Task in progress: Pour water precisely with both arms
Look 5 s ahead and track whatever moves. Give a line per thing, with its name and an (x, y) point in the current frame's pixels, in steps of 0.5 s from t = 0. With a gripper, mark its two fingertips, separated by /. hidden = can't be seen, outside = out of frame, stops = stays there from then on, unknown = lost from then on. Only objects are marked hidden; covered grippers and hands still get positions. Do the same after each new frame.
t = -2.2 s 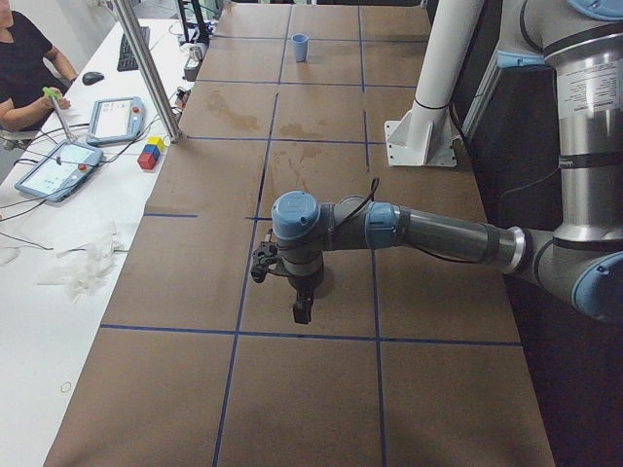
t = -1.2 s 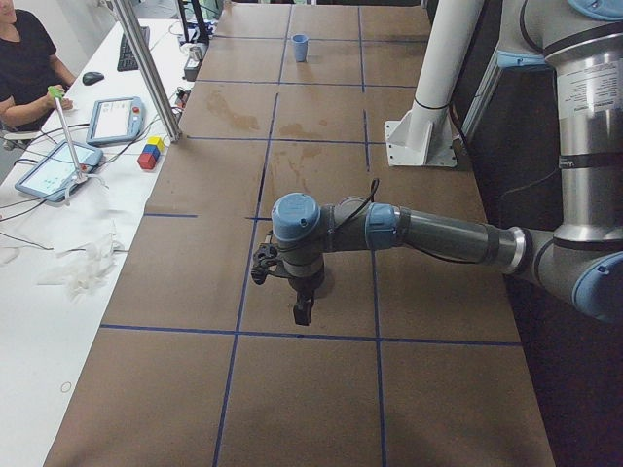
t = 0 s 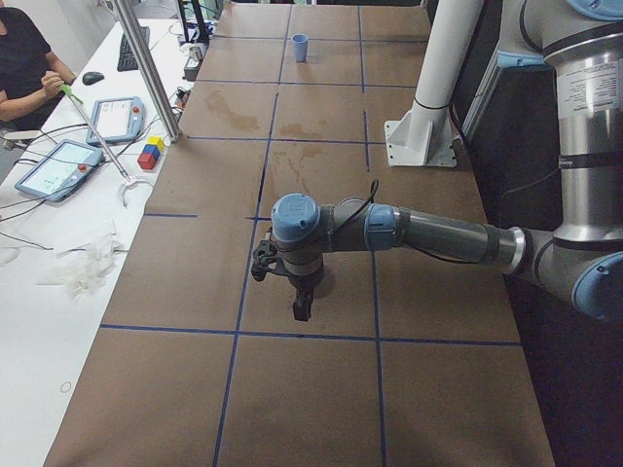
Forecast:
robot's left gripper: (307, 315)/(314, 281) (305, 310)/(312, 277) (296, 296)/(301, 265) (304, 288)/(308, 260) (304, 301)/(307, 273) (298, 301)/(301, 275) (301, 300)/(302, 278) (301, 296)/(302, 278) (301, 285)/(301, 284) (299, 270)/(299, 269) (292, 235)/(292, 234)

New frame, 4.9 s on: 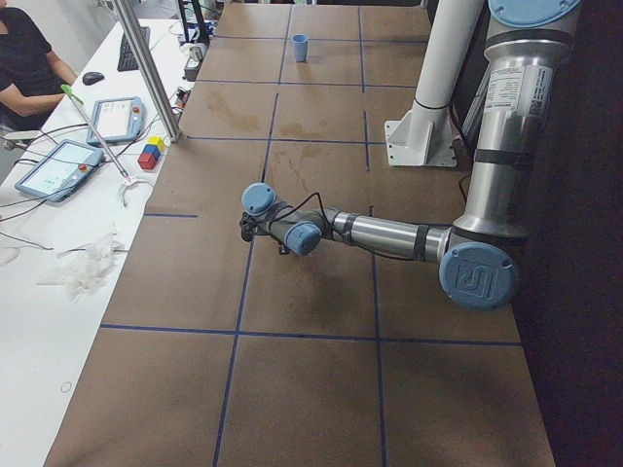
robot's left gripper: (294, 245)/(294, 244) (297, 202)/(297, 201) (311, 166)/(311, 165) (317, 150)/(317, 149) (317, 147)/(317, 146) (314, 146)/(314, 145) (313, 147)/(313, 146) (313, 150)/(313, 143) (311, 147)/(312, 130) (310, 144)/(310, 124) (308, 145)/(308, 124)
robot's right gripper: (333, 3)/outside (333, 4)/outside (333, 4)/outside (333, 4)/outside (333, 4)/outside (333, 4)/outside (333, 5)/outside (333, 6)/(327, 0) (331, 8)/(324, 2) (328, 19)/(322, 13) (326, 31)/(323, 23)

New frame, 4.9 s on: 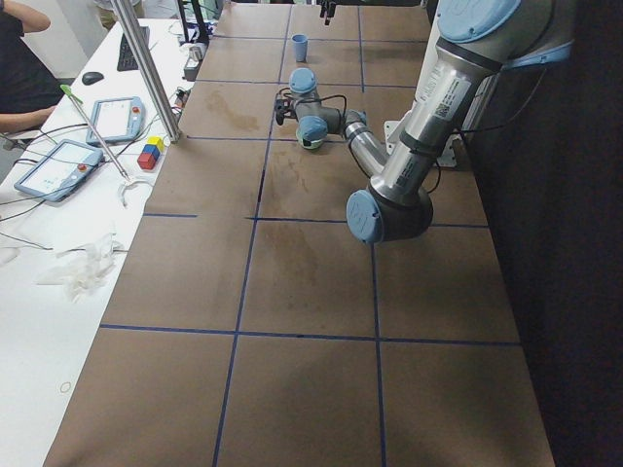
robot's right gripper: (326, 28)/(322, 21) (324, 36)/(323, 28) (320, 42)/(320, 33) (318, 47)/(319, 37) (313, 49)/(314, 39) (309, 51)/(310, 41) (308, 53)/(309, 43) (307, 53)/(308, 43) (303, 51)/(305, 42) (300, 52)/(302, 42) (298, 51)/(300, 41)

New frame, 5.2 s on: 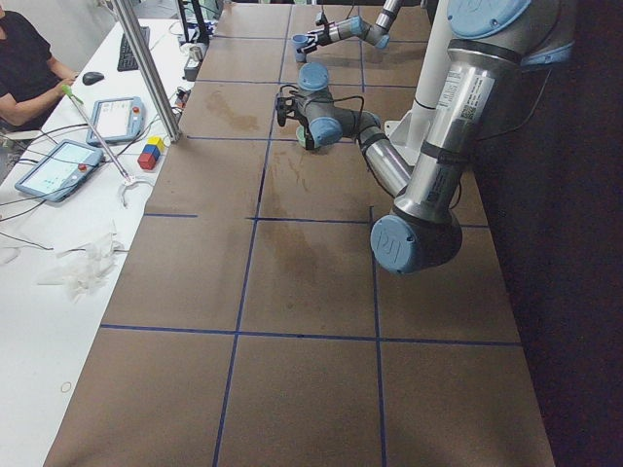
blue cup: (300, 48) (296, 48) (293, 48) (295, 52) (297, 56) (300, 62) (304, 74) (306, 90) (307, 96) stops
robot's right gripper: (298, 51)/(300, 41) (296, 51)/(298, 42) (291, 51)/(293, 43) (285, 52)/(285, 41) (291, 59)/(290, 48) (300, 72)/(298, 60) (307, 90)/(304, 76) (307, 103)/(304, 86) stops

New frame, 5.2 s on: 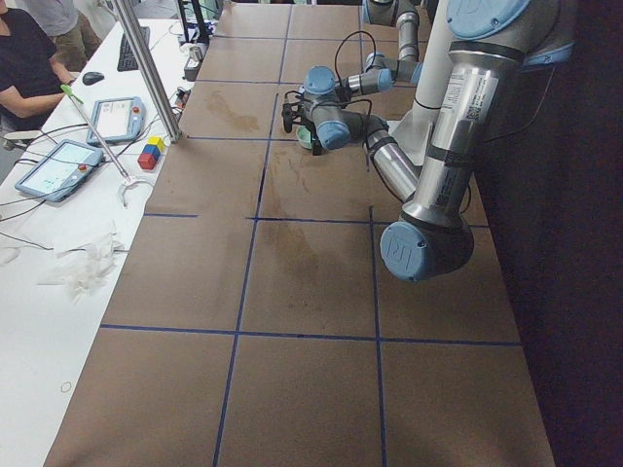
blue cup: (308, 98) (307, 94) (307, 91) (306, 85) (305, 81) (306, 83) (308, 88) (308, 84) (307, 73) (306, 58) (306, 47)
robot's right gripper: (310, 106)/(304, 88) (310, 105)/(304, 88) (310, 103)/(303, 89) (309, 101)/(303, 89) (309, 97)/(302, 88) (308, 95)/(302, 79) (309, 99)/(303, 79) (309, 97)/(307, 80) (302, 74)/(304, 62) (301, 55)/(304, 45) (302, 49)/(305, 41)

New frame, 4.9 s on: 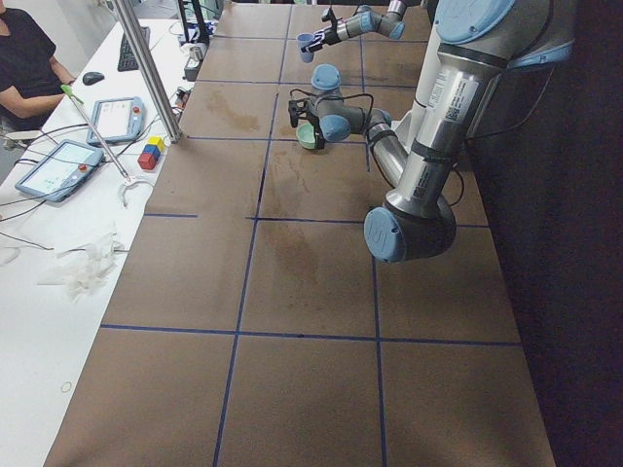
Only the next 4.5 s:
robot's right gripper: (302, 50)/(305, 42) (302, 46)/(305, 37) (303, 45)/(305, 37) (303, 47)/(306, 39) (302, 49)/(305, 41) (303, 50)/(305, 41) (303, 50)/(306, 40) (304, 44)/(306, 35) (303, 37)/(306, 28) (299, 32)/(302, 22)

